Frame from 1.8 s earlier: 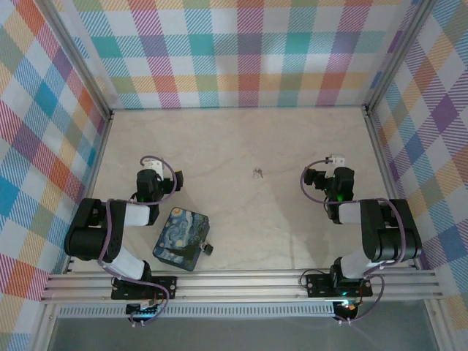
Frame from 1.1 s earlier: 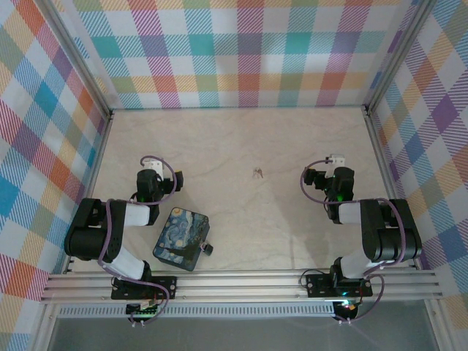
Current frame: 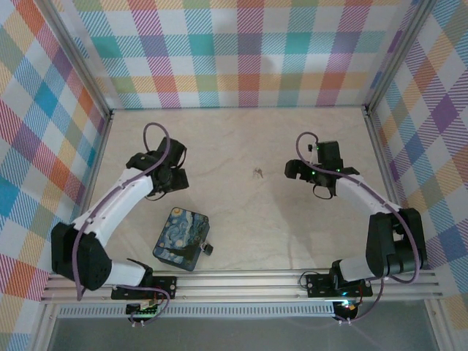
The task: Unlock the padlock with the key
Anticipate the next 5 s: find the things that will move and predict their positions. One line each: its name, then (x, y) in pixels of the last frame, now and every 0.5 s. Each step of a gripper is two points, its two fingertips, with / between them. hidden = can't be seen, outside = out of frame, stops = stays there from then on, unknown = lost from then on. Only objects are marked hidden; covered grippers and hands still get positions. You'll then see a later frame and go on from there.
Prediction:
blue Starry Night tin box: (181, 238) (181, 238) (195, 226) (210, 194) (219, 174) (219, 173) (218, 170) stops
small black padlock: (207, 249) (207, 249) (220, 235) (232, 204) (239, 186) (239, 185) (235, 183) (230, 186) stops
robot's left gripper: (157, 188)/(179, 182) (164, 228)/(181, 225) (184, 218)/(202, 214) (208, 169)/(225, 164) (195, 176)/(215, 171) (195, 192)/(213, 185) (191, 182)/(207, 173) (180, 176)/(197, 168) (181, 190)/(199, 183) (182, 190)/(200, 183) (190, 191)/(208, 184)
robot's right gripper: (290, 169)/(312, 173) (288, 170)/(310, 176) (286, 172)/(308, 177) (271, 175)/(289, 179) (253, 161)/(270, 164) (236, 148)/(249, 150) (226, 156)/(239, 158) (242, 155)/(256, 156) (253, 167)/(264, 166) (256, 169)/(260, 168) (261, 172)/(261, 172)

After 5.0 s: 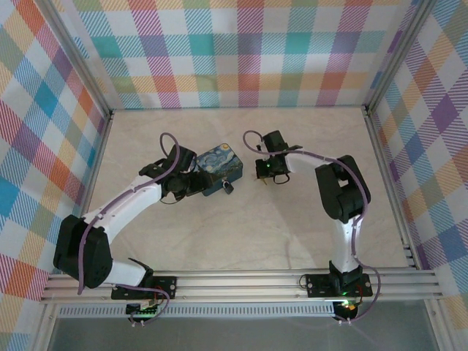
small silver keys on a ring: (263, 179) (260, 181) (255, 183) (243, 180) (238, 175) (236, 179) (238, 179) (237, 181) (235, 185) stops
robot's left gripper: (190, 191)/(208, 185) (218, 188)/(232, 178) (231, 183)/(239, 166) (240, 180)/(246, 163) (242, 182)/(246, 165) (238, 177)/(240, 171) (236, 178)/(237, 177) (233, 180)/(233, 179) stops
robot's right gripper: (260, 172)/(260, 172) (262, 175)/(262, 175) (255, 178)/(255, 178) (244, 173)/(244, 173) (237, 169)/(237, 169) (238, 173)/(238, 173) (239, 172)/(239, 172) (239, 173)/(244, 174) (237, 182)/(243, 176) (231, 184)/(235, 179) (234, 182)/(234, 182)

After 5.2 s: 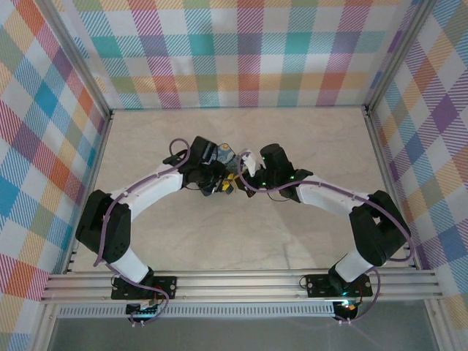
small silver keys on a ring: (233, 184) (237, 179) (236, 170) (237, 166) (237, 163) (238, 163) (237, 163) (236, 165) (234, 170) (233, 174) (231, 179)
robot's left gripper: (228, 184)/(231, 178) (219, 193)/(227, 178) (223, 186)/(228, 170) (229, 180)/(230, 165) (236, 179)/(237, 166) (239, 172)/(239, 163) (240, 169)/(239, 161) (240, 164)/(239, 161) (238, 165)/(238, 165) (231, 169)/(231, 169) (229, 176)/(229, 176)
robot's right gripper: (235, 180)/(235, 180) (239, 178)/(239, 178) (239, 166)/(239, 166) (242, 160)/(242, 160) (238, 156)/(238, 156) (242, 155)/(242, 155) (241, 155)/(241, 155) (242, 156)/(242, 156) (245, 159)/(245, 159) (246, 162)/(252, 166) (234, 178)/(238, 174)

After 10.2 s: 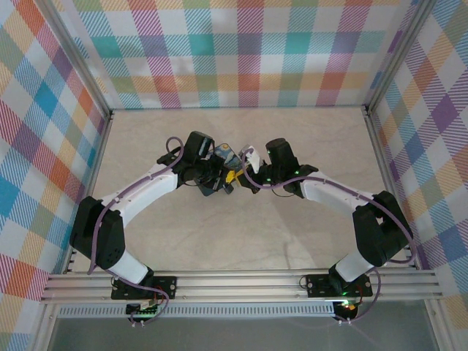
small silver keys on a ring: (233, 181) (234, 182) (237, 183) (240, 182) (242, 181) stops
robot's left gripper: (233, 176)/(233, 176) (224, 179)/(227, 172) (217, 165)/(219, 163) (235, 170)/(238, 169) (236, 173)/(239, 173) (239, 176)/(241, 176) (239, 177)/(239, 177) (238, 178)/(238, 178) (236, 174)/(236, 174) stops

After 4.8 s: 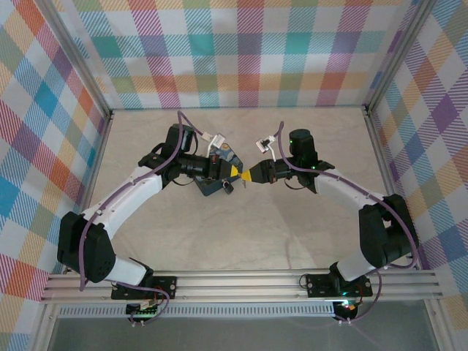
blue Starry Night tin box: (215, 170) (215, 170) (215, 170) (215, 170) (215, 169) (215, 168) (220, 168) (225, 168) (229, 170) (227, 170) (223, 168)
small black padlock: (227, 187) (227, 187) (227, 187) hidden hidden hidden hidden (236, 184) (238, 182) (237, 182) (233, 180)
small silver keys on a ring: (243, 179) (242, 179) (244, 181) (263, 180) (270, 182) (268, 184) (259, 193) (252, 197) (249, 194) stops
robot's left gripper: (236, 172)/(236, 172) (236, 171)/(236, 171) (218, 171)/(230, 167) (217, 194)/(233, 187) (221, 189)/(233, 182) (222, 188)/(229, 183) (229, 188)/(235, 184) (236, 182)/(241, 177) (239, 184)/(243, 179) (238, 183)/(242, 178) (234, 181)/(238, 176)
robot's right gripper: (242, 177)/(242, 176) (242, 177)/(242, 177) (247, 180)/(247, 180) (265, 180)/(265, 180) (272, 181)/(272, 181) (271, 182)/(271, 182) (264, 199)/(264, 199) (253, 196)/(253, 196) (251, 195)/(251, 195) stops

